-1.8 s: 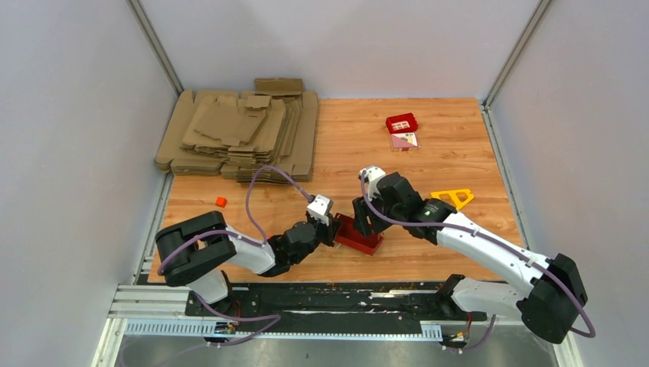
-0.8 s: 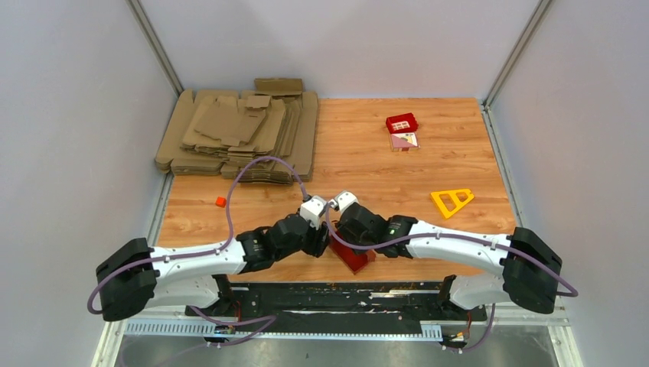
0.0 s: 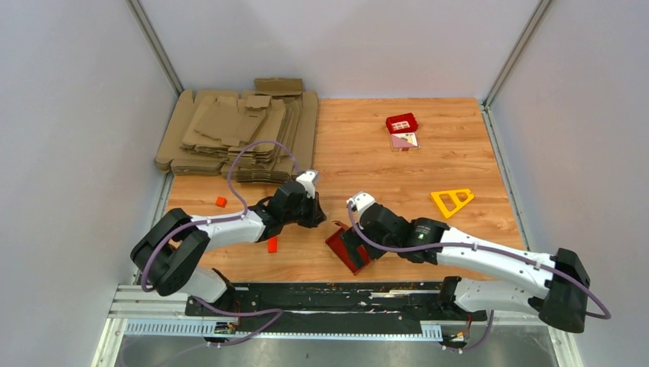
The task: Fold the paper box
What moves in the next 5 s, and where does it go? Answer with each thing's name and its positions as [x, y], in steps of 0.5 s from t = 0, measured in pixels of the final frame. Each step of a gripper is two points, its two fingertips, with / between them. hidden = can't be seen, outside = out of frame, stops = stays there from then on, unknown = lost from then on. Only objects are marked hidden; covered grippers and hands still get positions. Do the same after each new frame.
robot's left gripper: [325, 217]/[325, 217] [335, 214]/[335, 214] [337, 216]/[337, 216] [342, 219]/[342, 219] [344, 220]/[344, 220] [342, 221]/[342, 221] [343, 222]/[343, 222] [346, 218]/[346, 218] [349, 217]/[349, 217] [345, 221]/[345, 221] [344, 221]/[344, 221]
robot's right gripper: [349, 257]/[374, 238] [365, 269]/[390, 256] [385, 264]/[391, 263] [362, 248]/[366, 248] [363, 247]/[386, 245] [364, 278]/[389, 270] [354, 267]/[375, 255] [348, 278]/[366, 257] [344, 274]/[364, 252] [347, 267]/[362, 252] [349, 266]/[357, 256]

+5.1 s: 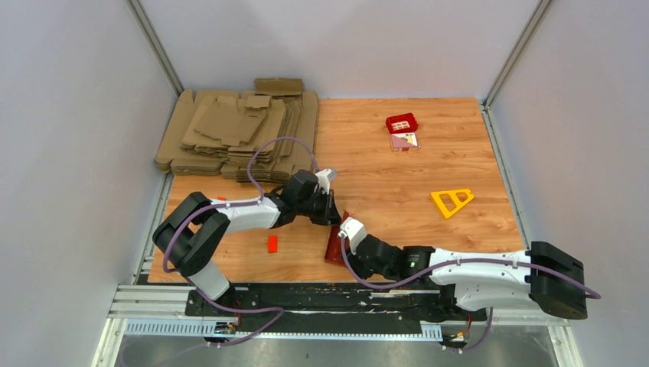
robot's left gripper: [343, 223]/[343, 223] [338, 227]/[338, 227] [315, 209]/[315, 209] [306, 242]/[314, 247] [322, 251]/[337, 255] [332, 245]/[340, 246] [328, 245]/[332, 245] [339, 251]/[339, 251] [319, 237]/[328, 240] [341, 220]/[350, 223] [345, 224]/[347, 225]
robot's right gripper: [347, 265]/[355, 256] [342, 260]/[353, 248] [360, 225]/[380, 215] [352, 223]/[373, 213] [348, 219]/[369, 211] [346, 216]/[364, 210] [346, 218]/[364, 212] [345, 218]/[364, 212] [349, 217]/[372, 211] [360, 228]/[383, 221] [363, 231]/[386, 225]

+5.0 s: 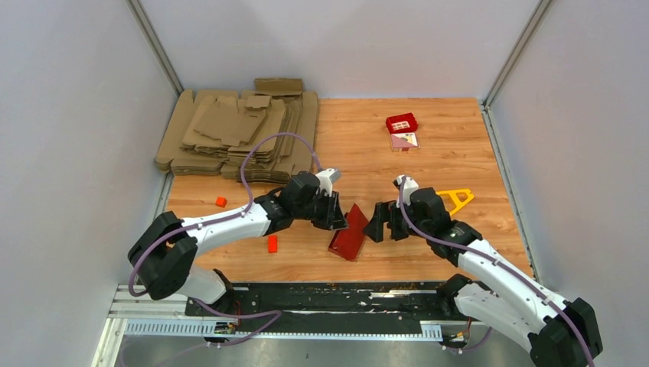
red paper box: [349, 234] [339, 240] [335, 244] [338, 244] [339, 243] [345, 243] [351, 243] stops
robot's left gripper: [345, 224]/[347, 225] [326, 233]/[326, 233] [336, 236]/[344, 235] [349, 225]/[356, 225] [338, 214]/[346, 213] [313, 204]/[323, 201] [318, 195]/[327, 195] [336, 197]/[342, 202] [339, 201]/[345, 208] [343, 204]/[348, 213] [343, 206]/[349, 215]
robot's right gripper: [363, 230]/[386, 225] [359, 246]/[380, 240] [354, 245]/[376, 239] [352, 262]/[369, 246] [339, 272]/[360, 249] [336, 255]/[360, 239] [362, 241]/[384, 230] [363, 240]/[380, 231] [362, 225]/[368, 222] stops

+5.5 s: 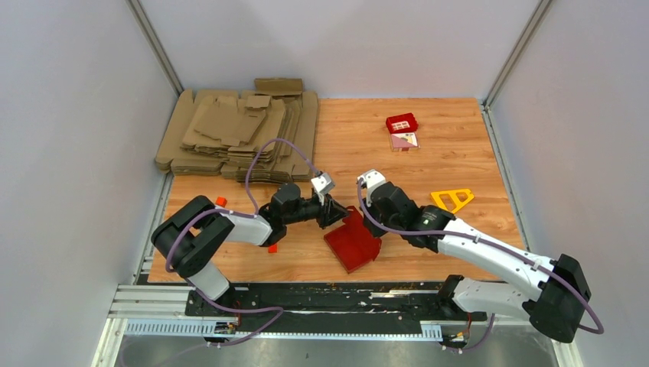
red paper box: [353, 240] [352, 237] [350, 232] [350, 222] [355, 219] [357, 218] [357, 217] [355, 213] [354, 201] stops
robot's left gripper: [348, 211]/[349, 213] [348, 212]/[348, 212] [340, 206]/[340, 206] [336, 202]/[336, 202] [336, 202]/[336, 202] [336, 203]/[336, 203] [336, 203]/[336, 203] [335, 199]/[335, 199] [339, 185]/[339, 185] [339, 180]/[339, 180] [340, 188]/[340, 188]
robot's right gripper: [365, 223]/[366, 222] [363, 217]/[364, 217] [352, 217]/[363, 210] [364, 226]/[386, 217] [379, 211]/[400, 208] [374, 207]/[391, 205] [374, 206]/[381, 205] [374, 207]/[376, 206] [376, 193]/[377, 193] [375, 184]/[376, 184] [376, 192]/[377, 192]

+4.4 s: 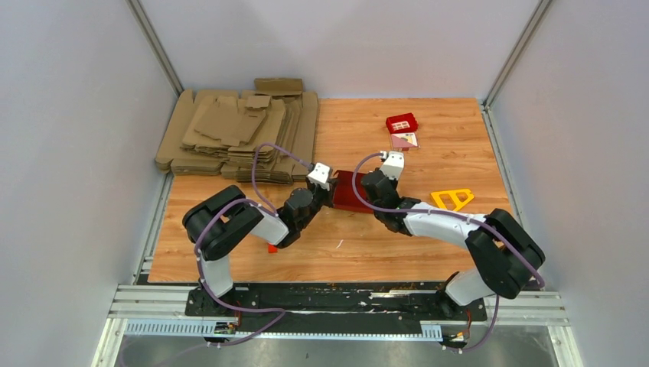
red paper box: [355, 193] [354, 197] [356, 201] [355, 204] [352, 206] [347, 206] [344, 208] stops
robot's left gripper: [339, 179]/[339, 179] [339, 187]/[339, 187] [340, 193]/[340, 193] [339, 197]/[339, 197] [325, 201]/[342, 213] [318, 191]/[337, 212] [322, 181]/[336, 201] [332, 205]/[343, 225] [331, 206]/[340, 223] [337, 203]/[344, 216] [341, 216]/[343, 221]
robot's right gripper: [375, 184]/[376, 184] [375, 190]/[376, 190] [376, 197]/[377, 197] [375, 199]/[376, 199] [367, 202]/[368, 201] [364, 202]/[365, 202] [358, 202]/[359, 202] [356, 203]/[357, 202] [354, 204]/[358, 203] [361, 208]/[381, 203] [369, 206]/[390, 201]

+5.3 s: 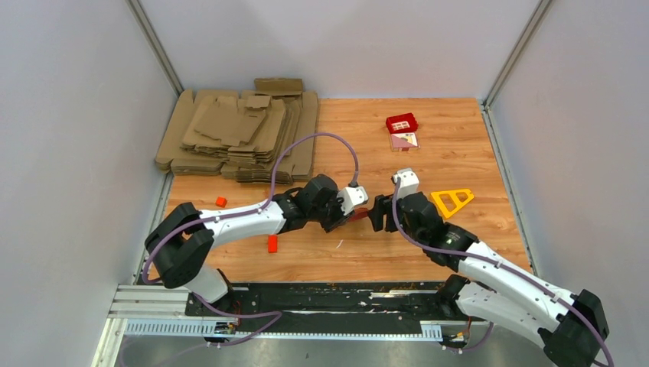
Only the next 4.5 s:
red paper box: [348, 215] [352, 233] stops
robot's left gripper: [343, 218]/[345, 223] [351, 233]/[354, 239] [350, 230]/[354, 241] [352, 233]/[353, 234] stops
robot's right gripper: [369, 212]/[387, 207] [368, 222]/[386, 214] [360, 230]/[382, 221] [359, 236]/[383, 225] [350, 238]/[373, 223] [354, 242]/[376, 225] [356, 246]/[374, 223] [351, 245]/[364, 221] [357, 238]/[364, 224] [355, 244]/[368, 219]

